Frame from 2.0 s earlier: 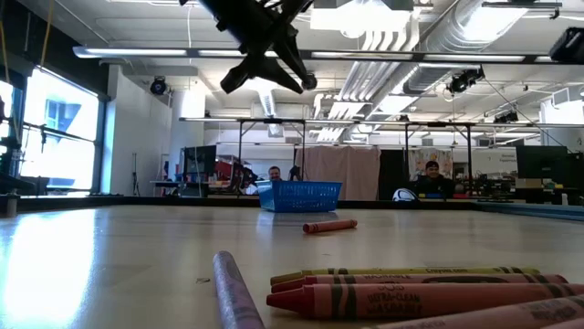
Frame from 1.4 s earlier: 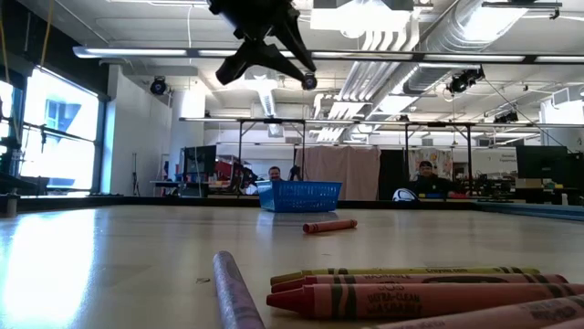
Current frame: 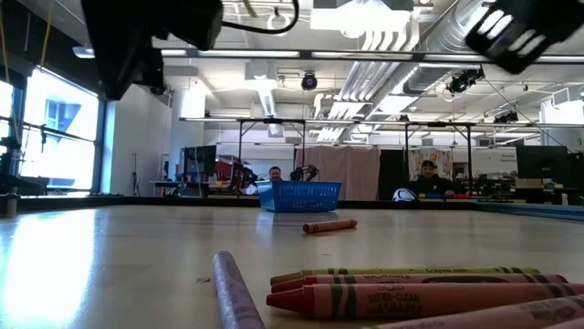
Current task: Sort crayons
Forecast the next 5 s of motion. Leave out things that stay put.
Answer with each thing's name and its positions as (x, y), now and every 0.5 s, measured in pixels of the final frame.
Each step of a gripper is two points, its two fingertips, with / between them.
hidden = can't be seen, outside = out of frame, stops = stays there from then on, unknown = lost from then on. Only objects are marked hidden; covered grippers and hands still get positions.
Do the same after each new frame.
orange crayon: (329, 226) (329, 226) (329, 226) (329, 226) (329, 226) (329, 226) (330, 204) (332, 167) (307, 131) (299, 149) hidden
robot's left gripper: (117, 95)/(114, 85) (60, 104)/(50, 97) (55, 92)/(45, 89) (35, 85)/(22, 82) outside outside outside outside outside outside outside
robot's right gripper: outside/(554, 24) (355, 81)/(354, 94) (374, 180)/(386, 185) (328, 168)/(314, 165) (324, 180)/(307, 177) (326, 208)/(309, 204) (327, 237)/(317, 234) (321, 219)/(321, 219) (292, 119)/(291, 119) (292, 137)/(292, 137) (296, 159)/(297, 159)

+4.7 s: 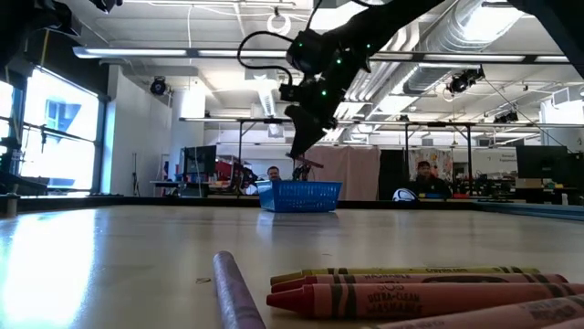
yellow crayon: (405, 277) (405, 277) (405, 277) (405, 277) (403, 276) (402, 276) (401, 275) (358, 239) (517, 118) hidden hidden
red crayon: (420, 286) (420, 286) (420, 286) (421, 287) (425, 290) (430, 294) stops
red crayon: (433, 301) (433, 301) (433, 301) (435, 302) (443, 306) (452, 311) (458, 314) (447, 312) stops
pinkish red crayon: (500, 322) (500, 322) (500, 322) (502, 322) (514, 324) (525, 325) (534, 326) stops
robot's left gripper: outside outside (4, 76)/outside (20, 80)/(8, 77) (13, 78)/outside outside outside outside outside outside (16, 77)/(2, 74)
robot's right gripper: (295, 154)/(295, 154) (296, 159)/(299, 158) (318, 111)/(323, 121) outside (339, 50)/(321, 68) (403, 261)/(377, 256) (394, 285)/(372, 278) (330, 256)/(329, 256) (478, 112)/(476, 112) outside outside

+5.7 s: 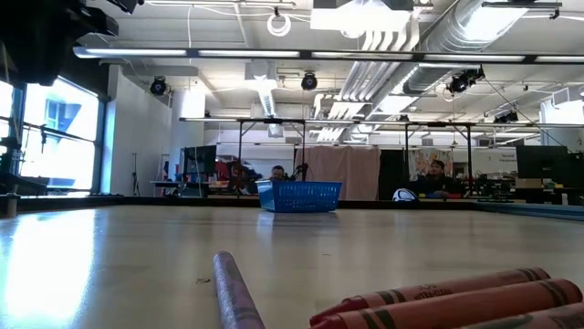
purple crayon: (235, 297) (235, 297) (235, 297) (235, 297) (235, 297) (245, 296) (293, 282) (285, 167) (314, 58) (352, 41) (343, 51)
red crayon: (432, 298) (432, 298) (432, 298) (432, 298) (432, 298) (447, 294) (506, 276) stops
red crayon: (445, 312) (445, 312) (445, 312) (445, 312) (445, 312) (462, 307) (526, 288) (520, 282) stops
pinkish red crayon: (534, 326) (534, 326) (534, 326) (534, 326) (534, 326) (540, 323) (562, 305) (555, 292) stops
robot's left gripper: (44, 84)/(33, 82) (27, 80)/(14, 78) (44, 74)/(32, 73) (46, 28)/(41, 22) (40, 16)/(35, 8) (38, 15)/(33, 8) (39, 15)/(33, 8) (64, 16)/(58, 10) outside outside outside
robot's right gripper: outside (373, 55)/(372, 89) (309, 136)/(325, 156) (224, 168)/(259, 190) (258, 202)/(294, 220) (233, 294)/(280, 311) (292, 316)/(296, 317) (248, 215)/(248, 215) (316, 46)/(317, 47) (358, 51)/(358, 51) (333, 35)/(334, 36)

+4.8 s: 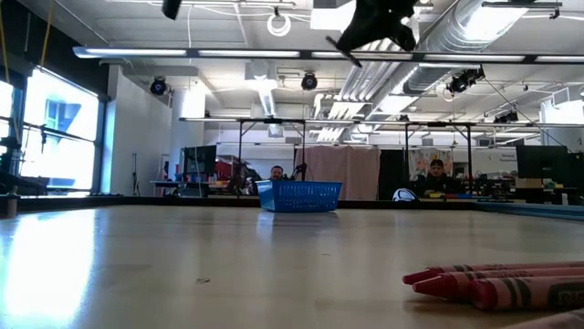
robot's left gripper: outside (297, 4)/outside (300, 8)/outside outside outside outside outside outside outside outside outside
robot's right gripper: (343, 54)/(344, 54) (327, 15)/(327, 15) outside outside outside outside outside (355, 7)/(357, 21) (374, 16)/(377, 31) (467, 77)/(467, 96) (538, 119)/(526, 150)

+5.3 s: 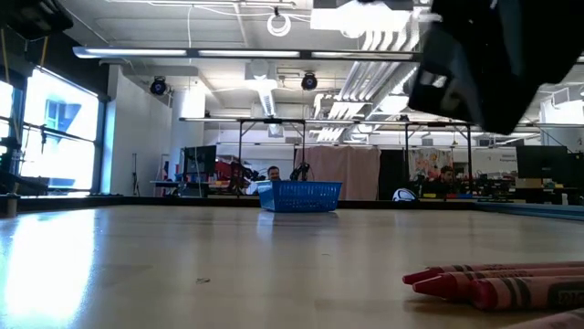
red crayon: (504, 273) (504, 273) (501, 273) (471, 262) (428, 250) (396, 242) (372, 235) (354, 230) (339, 226) (329, 223) (320, 220)
red crayon: (520, 282) (520, 282) (517, 281) (493, 271) (480, 266) (480, 266) (480, 266) (471, 251) (459, 240) (450, 233) (443, 227)
pinkish red crayon: (555, 292) (555, 292) (553, 291) (543, 285) (539, 283) (539, 283) (539, 283) (521, 272) (514, 266) stops
reddish crayon: (555, 325) (555, 325) (555, 325) (561, 326) hidden hidden hidden (256, 179) (264, 140) hidden hidden
robot's left gripper: outside outside outside outside outside outside outside outside (22, 39)/outside (69, 45)/(61, 32) (83, 47)/(79, 35)
robot's right gripper: (534, 92)/(504, 132) (568, 229)/(505, 232) outside/(560, 259) outside outside/(525, 265) outside outside (267, 200)/(267, 200) (259, 127)/(259, 127) (300, 154)/(300, 154) (336, 158)/(337, 161)

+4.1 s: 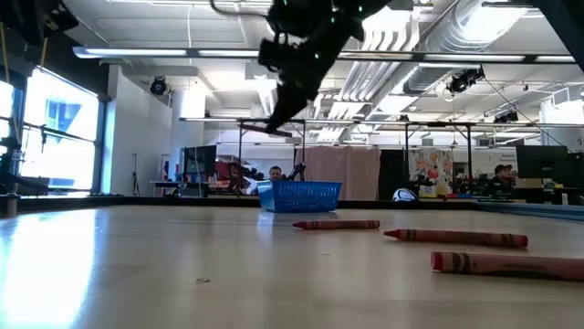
red crayon: (336, 225) (327, 222) (319, 220) (313, 218) (307, 217) (304, 216) (295, 194) (272, 140) hidden hidden hidden
red crayon: (456, 238) (449, 232) (442, 226) (437, 224) (433, 221) (430, 220) stops
robot's left gripper: (33, 41)/(13, 26) (72, 45)/(66, 32) (83, 47)/(80, 35) (85, 47)/(81, 36) (69, 47)/(63, 35) (68, 48)/(62, 35) (71, 48)/(65, 35) (77, 47)/(72, 35) (85, 47)/(82, 35) (88, 47)/(86, 35) (95, 50)/(93, 39)
robot's right gripper: (268, 130)/(268, 130) (306, 160)/(307, 160) (354, 155)/(353, 159) (303, 156)/(297, 156) (302, 181)/(298, 181) (305, 215)/(302, 214) (306, 218)/(305, 217) (273, 141)/(273, 141) (305, 167)/(306, 167) (355, 143)/(357, 148) (413, 170)/(412, 174)

